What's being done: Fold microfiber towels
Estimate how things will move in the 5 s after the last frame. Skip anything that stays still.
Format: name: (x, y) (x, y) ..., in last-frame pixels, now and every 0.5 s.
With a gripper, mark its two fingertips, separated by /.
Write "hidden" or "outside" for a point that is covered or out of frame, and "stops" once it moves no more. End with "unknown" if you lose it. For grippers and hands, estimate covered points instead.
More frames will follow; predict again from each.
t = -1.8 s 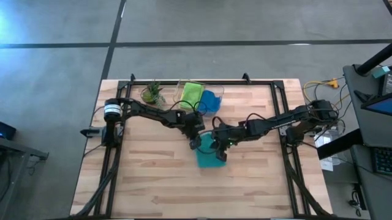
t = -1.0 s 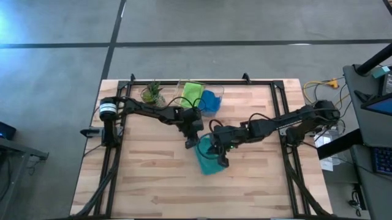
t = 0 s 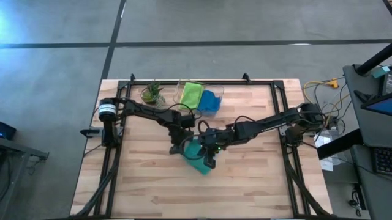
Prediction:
robot's left gripper: (182, 155)/(182, 155) (182, 154)/(182, 154) (180, 153)/(180, 153) (177, 151)/(177, 151) (181, 150)/(181, 150) (184, 146)/(184, 146) (189, 154)/(189, 154) (182, 155)/(182, 155) (195, 150)/(195, 150) (187, 151)/(187, 151) (183, 152)/(183, 152)
robot's right gripper: (198, 154)/(198, 154) (197, 147)/(197, 147) (193, 145)/(193, 145) (196, 138)/(196, 137) (197, 138)/(199, 131) (200, 162)/(201, 156) (197, 146)/(198, 144) (198, 145)/(198, 145) (200, 147)/(200, 147) (199, 145)/(199, 145) (198, 146)/(199, 143)

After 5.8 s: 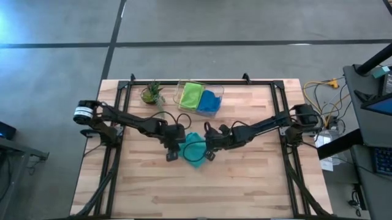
teal microfiber towel: (194, 150) (193, 150) (192, 150) (192, 144) (192, 141) (193, 142) (194, 144) (200, 153) (201, 157) (202, 162) (204, 164)
robot's left gripper: (179, 151)/(179, 151) (193, 145)/(193, 145) (196, 142)/(196, 142) (195, 128)/(195, 128) (183, 126)/(183, 126) (173, 131)/(173, 131) (179, 136)/(179, 136) (194, 157)/(194, 157) (190, 162)/(190, 162) (190, 157)/(190, 157) (190, 158)/(190, 158)
robot's right gripper: (209, 143)/(209, 143) (198, 148)/(198, 148) (197, 156)/(197, 156) (197, 153)/(197, 153) (196, 160)/(197, 157) (197, 160)/(196, 152) (198, 157)/(198, 156) (204, 168)/(204, 168) (206, 171)/(206, 171) (202, 176)/(202, 176) (214, 169)/(214, 169)

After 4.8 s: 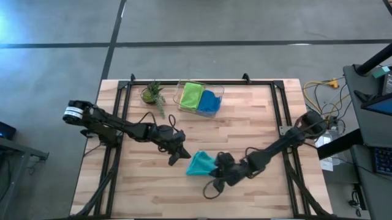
teal microfiber towel: (203, 164) (205, 163) (207, 162) (205, 139) (205, 110) (201, 101) (200, 102) (203, 101) (205, 100) stops
robot's left gripper: (190, 158)/(190, 158) (194, 157)/(194, 157) (204, 165)/(204, 165) (195, 137)/(195, 137) (181, 125)/(181, 125) (186, 129)/(186, 129) (187, 130)/(187, 130) (187, 130)/(187, 130) (188, 130)/(188, 130) (194, 134)/(194, 134) (193, 133)/(193, 133)
robot's right gripper: (208, 173)/(208, 173) (214, 168)/(214, 168) (214, 170)/(214, 170) (209, 146)/(209, 146) (209, 100)/(209, 100) (201, 93)/(201, 93) (210, 94)/(210, 94) (218, 89)/(218, 89) (211, 82)/(215, 79) (204, 91)/(204, 90) (201, 93)/(201, 89)

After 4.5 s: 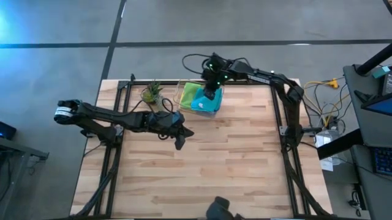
teal microfiber towel: (206, 100) (206, 100) (206, 100) (206, 99) (206, 99) (204, 98) (204, 98) (204, 98) (207, 99) (212, 99) (218, 100)
wire basket: (198, 98) (198, 98) (198, 98) (198, 98) (198, 98) (198, 98) (198, 98) (198, 98) (202, 98) (207, 99) (212, 99)
green microfiber towel: (192, 96) (192, 96) (192, 96) (192, 96) (192, 96) (192, 96) (192, 96) (192, 96) (194, 97) (198, 98) (203, 99)
blue microfiber towel: (209, 103) (209, 103) (209, 103) (209, 103) (209, 103) (209, 103) (209, 103) (209, 103) (211, 104) (216, 104) (221, 104)
robot's left gripper: (194, 134)/(194, 134) (193, 133)/(193, 133) (193, 133)/(193, 133) (193, 133)/(193, 133) (193, 134)/(193, 134) (193, 134)/(193, 134) (193, 134)/(193, 134) (192, 134)/(192, 134) (189, 132)/(189, 132) (182, 125)/(182, 125) (183, 126)/(183, 126)
robot's right gripper: (204, 91)/(204, 90) (201, 93)/(201, 89) (202, 87)/(202, 87) (202, 94)/(203, 89) (202, 92)/(202, 90) (198, 87)/(198, 87) (200, 89)/(201, 86) (202, 103)/(203, 102) (215, 104)/(215, 104) (226, 100)/(226, 99) (222, 97)/(222, 96)

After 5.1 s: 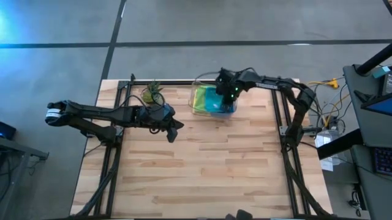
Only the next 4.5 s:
robot's left gripper: (184, 126)/(184, 126) (183, 125)/(183, 125) (181, 107)/(181, 107) (134, 92)/(134, 92) (138, 102)/(138, 102) (149, 109)/(149, 109) (153, 115)/(153, 115) (158, 129)/(158, 129) stops
robot's right gripper: (223, 103)/(223, 103) (227, 101)/(227, 101) (226, 106)/(226, 105) (289, 78)/(289, 78) (273, 91)/(273, 91) (279, 94)/(279, 94) (256, 109)/(256, 109) (247, 125)/(247, 125) stops

